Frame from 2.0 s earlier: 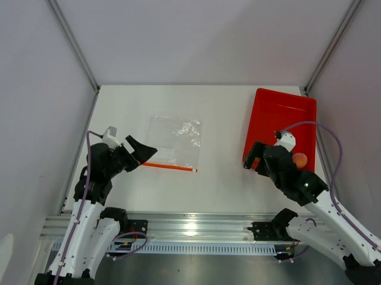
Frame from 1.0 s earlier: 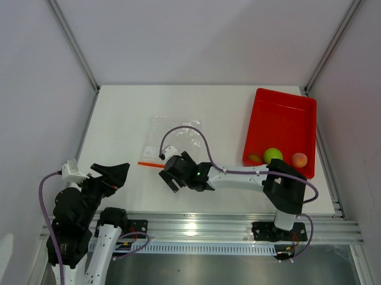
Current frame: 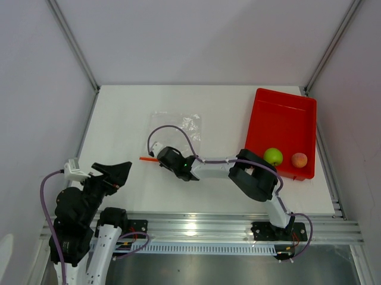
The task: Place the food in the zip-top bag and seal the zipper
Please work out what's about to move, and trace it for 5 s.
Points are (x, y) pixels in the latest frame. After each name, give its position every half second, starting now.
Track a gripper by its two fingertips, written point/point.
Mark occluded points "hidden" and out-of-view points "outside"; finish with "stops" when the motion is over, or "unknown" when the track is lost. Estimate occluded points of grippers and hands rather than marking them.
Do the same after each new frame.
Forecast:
clear zip-top bag with orange zipper: (173, 138) (174, 137) (175, 137) (176, 134) (178, 132) (179, 127) (179, 124) (179, 123) (180, 122) (185, 115) (185, 115)
robot's left gripper: (118, 170)/(129, 161) (122, 170)/(133, 161) (127, 170)/(137, 161) (116, 174)/(125, 163) (117, 174)/(125, 163) (118, 174)/(127, 163) (124, 172)/(132, 162) (128, 172)/(136, 162) (128, 169)/(136, 161) (130, 168)/(138, 159) (135, 168)/(143, 160)
robot's right gripper: (175, 163)/(177, 160) (176, 155)/(176, 155) (167, 153)/(171, 149) (170, 165)/(173, 160) (172, 157)/(173, 154) (174, 150)/(174, 150) (173, 138)/(173, 138) (172, 146)/(177, 138) (172, 146)/(177, 136) (179, 135)/(179, 135) (178, 129)/(178, 129)

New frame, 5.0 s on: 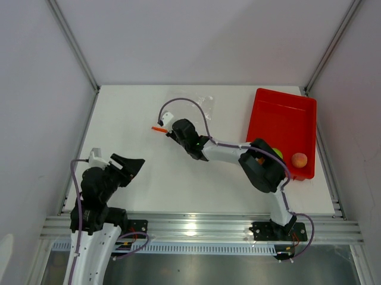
clear zip-top bag with orange zipper: (185, 115) (185, 115) (185, 115) (185, 115) (185, 115) (185, 115) (186, 113) (188, 112) (187, 118) (180, 140) (180, 155)
robot's left gripper: (135, 168)/(143, 160) (149, 160)/(153, 153) (166, 146)/(170, 136) (175, 133)/(177, 126) (176, 134)/(178, 126) (176, 136)/(178, 128) (177, 131)/(179, 125) (178, 128)/(178, 128) (176, 132)/(176, 132) (171, 147)/(171, 147) (171, 165)/(171, 165)
robot's right gripper: (178, 130)/(178, 130) (189, 132)/(195, 129) (209, 131)/(219, 128) (226, 135)/(236, 132) (227, 135)/(237, 132) (227, 136)/(236, 133) (225, 136)/(234, 133) (227, 134)/(236, 131) (220, 138)/(229, 135) (195, 167)/(202, 161) (183, 182)/(191, 174)

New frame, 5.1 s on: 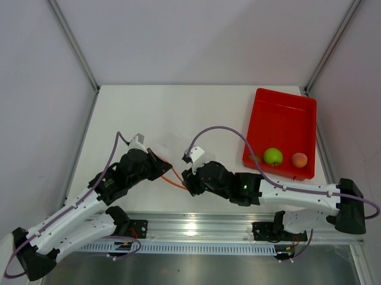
clear zip-top bag with orange zipper: (180, 156) (181, 164) (179, 166) (177, 168) (181, 169) (180, 168) (180, 166) (178, 166) (172, 168) (157, 171) (176, 174)
robot's left gripper: (171, 165)/(171, 165) (170, 167)/(170, 167) (168, 171)/(173, 168) (150, 176)/(159, 171) (155, 183)/(163, 179) (151, 183)/(161, 178) (150, 183)/(160, 179) (153, 184)/(164, 179) (156, 176)/(156, 176) (148, 163)/(148, 163) (183, 165)/(183, 165)
robot's right gripper: (183, 182)/(190, 175) (174, 182)/(182, 174) (175, 175)/(175, 175) (174, 176)/(174, 176) (172, 172)/(172, 172) (174, 171)/(174, 171) (180, 170)/(180, 170) (178, 172)/(178, 172) (174, 168)/(174, 168) (171, 166)/(171, 166) (198, 164)/(213, 163)

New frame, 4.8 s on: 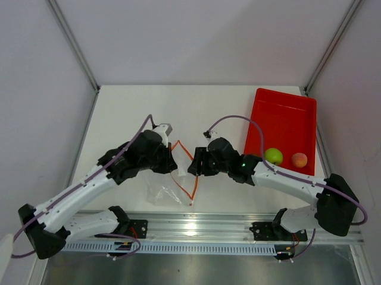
clear zip-top bag with orange zipper: (171, 176) (184, 173) (187, 174) (189, 175) (194, 172) (196, 166) (195, 164) (193, 165) stops
green apple: (273, 157) hidden (273, 157) (272, 157) (270, 154) (245, 142) (217, 151) (215, 157) (212, 163) (205, 168) (201, 171)
robot's left gripper: (176, 166)/(176, 166) (193, 162)/(193, 162) (197, 165)/(197, 165) (198, 166)/(198, 166) (203, 161)/(203, 161) (208, 155)/(208, 155) (208, 153)/(208, 153) (205, 153)/(205, 153) (206, 154)/(206, 154) (205, 155)/(205, 155) (201, 160)/(201, 160)
robot's right gripper: (189, 170)/(198, 169) (240, 132)/(261, 138) (259, 146)/(279, 154) (264, 149)/(283, 157) (262, 151)/(278, 158) (241, 137)/(258, 139) (209, 153)/(223, 147) (209, 160)/(225, 155) (207, 161)/(225, 156) (222, 145)/(242, 143) (276, 142)/(296, 152)

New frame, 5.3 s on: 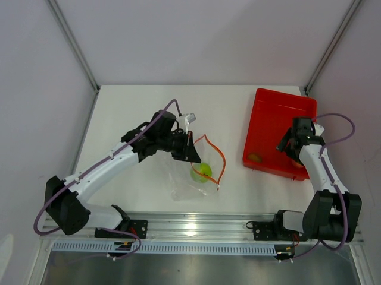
green apple: (201, 172) (200, 175) (201, 175) (201, 175) (202, 175) (202, 175) (187, 181) (182, 185) stops
peach: (299, 160) (299, 160) (298, 159) (285, 152) (252, 136) (214, 160) (204, 179) (198, 183) stops
robot's right gripper: (284, 151)/(303, 163) (288, 155)/(304, 167) (290, 154)/(305, 164) (287, 149)/(297, 155) (245, 136)/(256, 136) (208, 164)/(215, 159) (204, 166)/(218, 157) (253, 137)/(273, 143) (259, 154)/(278, 162) (252, 157)/(270, 165) (254, 162)/(267, 167)

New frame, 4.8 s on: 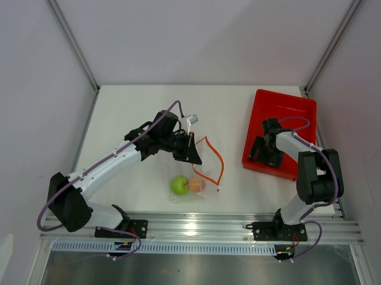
clear zip-top bag with orange zipper: (193, 170) (193, 170) (193, 170) (193, 170) (193, 170) (193, 170) (194, 170) (191, 171) (188, 172) (185, 170) (186, 168)
green apple: (180, 185) (180, 185) (180, 185) (180, 185) (180, 185) (180, 185) (181, 185) (177, 186) (175, 187) (172, 187) (176, 183)
peach: (196, 184) (196, 184) (196, 184) (196, 184) (196, 184) (196, 184) (197, 184) (192, 186) (188, 189) (185, 190) (187, 187)
brown kiwi: (258, 158) (262, 158) (267, 154) (267, 152) (262, 155) (230, 161) (213, 167) (202, 175) (196, 179) (191, 179) (194, 177)
robot's left gripper: (201, 163)/(201, 163) (201, 163)/(201, 163) (201, 163)/(201, 163) (201, 163)/(201, 163) (201, 163)/(201, 163) (201, 163)/(201, 163) (198, 162)/(198, 162) (194, 162)/(194, 162) (184, 167)/(184, 167) (180, 166)/(180, 166) (183, 163)/(183, 163)
robot's right gripper: (252, 162)/(269, 169) (253, 161)/(267, 166) (261, 149)/(274, 154) (262, 147)/(276, 152) (254, 150)/(268, 154) (224, 158)/(235, 155) (207, 168)/(216, 162) (200, 170)/(213, 160) (214, 176)/(228, 165) (214, 188)/(223, 179) (198, 206)/(207, 195)

